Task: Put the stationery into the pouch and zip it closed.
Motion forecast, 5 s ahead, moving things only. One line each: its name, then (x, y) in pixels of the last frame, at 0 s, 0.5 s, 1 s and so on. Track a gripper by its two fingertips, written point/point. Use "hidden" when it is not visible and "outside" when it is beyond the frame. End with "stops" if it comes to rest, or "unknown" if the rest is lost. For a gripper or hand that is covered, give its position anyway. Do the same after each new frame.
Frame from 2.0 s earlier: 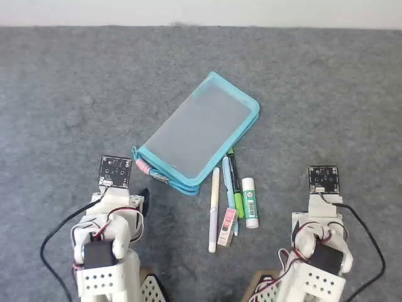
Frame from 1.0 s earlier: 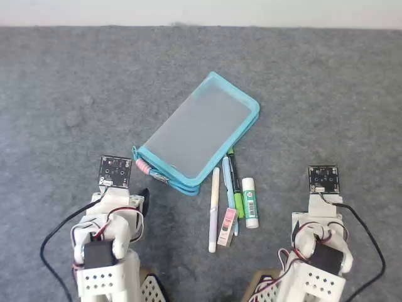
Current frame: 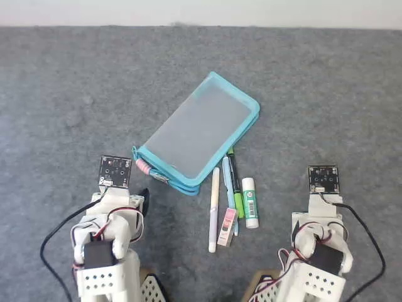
left gripper: (128, 186)/(146, 188) (128, 186)/(146, 188) (128, 186)/(146, 188) (128, 186)/(146, 188) (128, 186)/(146, 188) (128, 186)/(146, 188) (128, 186)/(146, 188) (128, 186)/(146, 188) (134, 186)/(152, 189) (136, 179)/(155, 183) (120, 165)/(140, 168)
right gripper: (308, 215)/(313, 215) (308, 215)/(313, 215) (308, 215)/(313, 215) (308, 215)/(313, 215) (308, 215)/(313, 215) (308, 215)/(313, 215) (308, 215)/(313, 215) (308, 215)/(313, 215) (296, 213)/(301, 213) (277, 210)/(282, 208) (274, 208)/(279, 207)

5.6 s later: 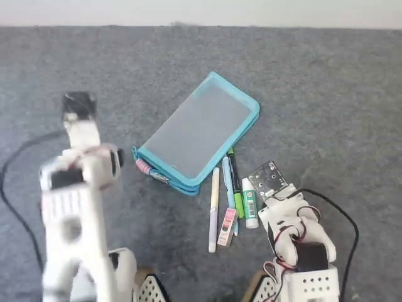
blue mesh zipper pouch: (199, 133) (199, 133) (199, 133) (203, 127) (210, 118) stops
left gripper: (99, 148)/(121, 149) (24, 160)/(45, 157) outside outside outside outside outside outside outside outside outside
right gripper: (270, 207)/(275, 204) (247, 193)/(253, 189) (173, 188)/(180, 180) (149, 174)/(159, 162) (162, 160)/(172, 149) (168, 159)/(178, 148) (160, 158)/(170, 149) (148, 154)/(158, 146) (143, 152)/(151, 144) (146, 147)/(152, 141) (152, 142)/(156, 139)

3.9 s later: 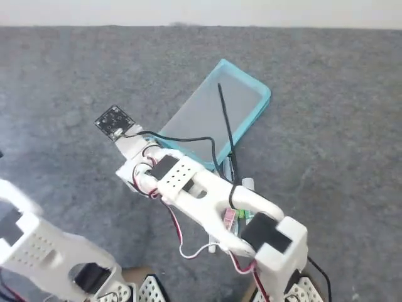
blue mesh zipper pouch: (210, 118) (210, 117) (210, 116) (214, 115) (225, 126) (234, 134) (237, 131) (236, 134) (238, 136) (231, 140) (229, 138)
left gripper: outside outside outside (0, 148)/(4, 137) (49, 142)/(76, 146) (122, 155)/(149, 163) (138, 156)/(184, 171) (154, 160)/(195, 178) (157, 160)/(197, 181) (160, 154)/(199, 181) (158, 152)/(197, 181)
right gripper: (142, 154)/(151, 145) (145, 148)/(152, 142) (149, 142)/(153, 139) (164, 140)/(168, 137) (196, 146)/(200, 143) (210, 175)/(214, 172) (210, 177)/(214, 173) (203, 183)/(207, 180) (205, 186)/(209, 182) (197, 192)/(202, 188) (197, 193)/(202, 189)

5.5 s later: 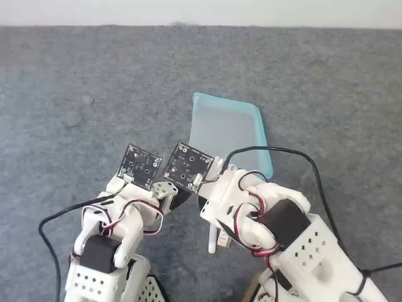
blue mesh zipper pouch: (229, 140) (224, 137) (227, 140) (223, 138) (207, 141) (184, 130) (175, 126) (173, 125) (171, 124) (172, 123) (175, 123)
left gripper: (157, 156)/(198, 182) (147, 156)/(188, 179) (147, 155)/(186, 178) (151, 150)/(175, 161) (145, 150)/(151, 152) (125, 148)/(129, 148) (121, 148)/(126, 148) (119, 148)/(124, 148) (118, 148)/(123, 148) (123, 148)/(128, 148) (126, 147)/(133, 150)
right gripper: (200, 194)/(205, 190) (204, 198)/(209, 194) (209, 202)/(213, 198) (209, 201)/(214, 197) (211, 202)/(217, 196) (213, 202)/(229, 181) (210, 206)/(234, 158) (205, 196)/(225, 147) (197, 185)/(213, 135) (181, 174)/(197, 132) (181, 167)/(194, 137)

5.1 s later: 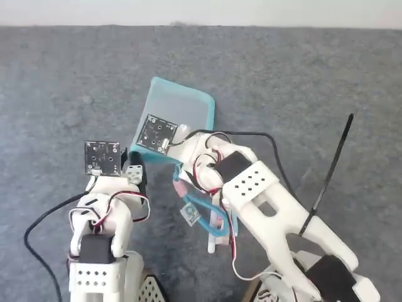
blue mesh zipper pouch: (175, 123) (184, 147) (167, 141) (149, 137) (149, 137) (150, 136) (150, 134) stops
green and white glue stick: hidden hidden hidden (250, 203) (251, 203) (248, 191) (245, 179) (243, 172) hidden hidden hidden
left gripper: (126, 147)/(134, 151) (129, 147)/(146, 155) (120, 148)/(128, 152) (106, 147)/(111, 148) (107, 147)/(112, 148) (107, 146)/(113, 148) stops
right gripper: (182, 166)/(194, 138) (192, 192)/(207, 167) (209, 189)/(230, 160) (235, 189)/(258, 170) (241, 201)/(261, 191) (240, 191)/(257, 183) (239, 182)/(254, 175) (229, 175)/(241, 169) (204, 175)/(215, 168) (178, 174)/(189, 166) (168, 174)/(178, 165)

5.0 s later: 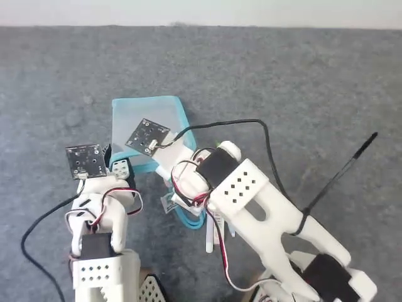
blue mesh zipper pouch: (152, 133) (168, 132) (154, 129) (173, 130) (174, 130) (174, 130) (165, 130) (145, 129) (138, 126) stops
green and white glue stick: hidden hidden hidden (187, 177) (189, 172) (180, 172) hidden (142, 109) (122, 106) stops
left gripper: (109, 144)/(114, 146) (133, 148)/(138, 150) (133, 147)/(138, 149) (134, 148)/(139, 150) (134, 148)/(139, 150) (134, 148)/(139, 150) (124, 147)/(129, 148) (101, 146)/(107, 147) (96, 145)/(101, 146) (100, 144)/(105, 145) (100, 144)/(105, 145)
right gripper: (168, 174)/(178, 165) (171, 157)/(182, 150) (160, 140)/(174, 131) (183, 137)/(201, 125) (207, 177)/(214, 172) (189, 177)/(194, 173) (195, 172)/(202, 167) (223, 180)/(235, 173) (225, 185)/(240, 178) (224, 187)/(237, 181) (224, 188)/(234, 184)

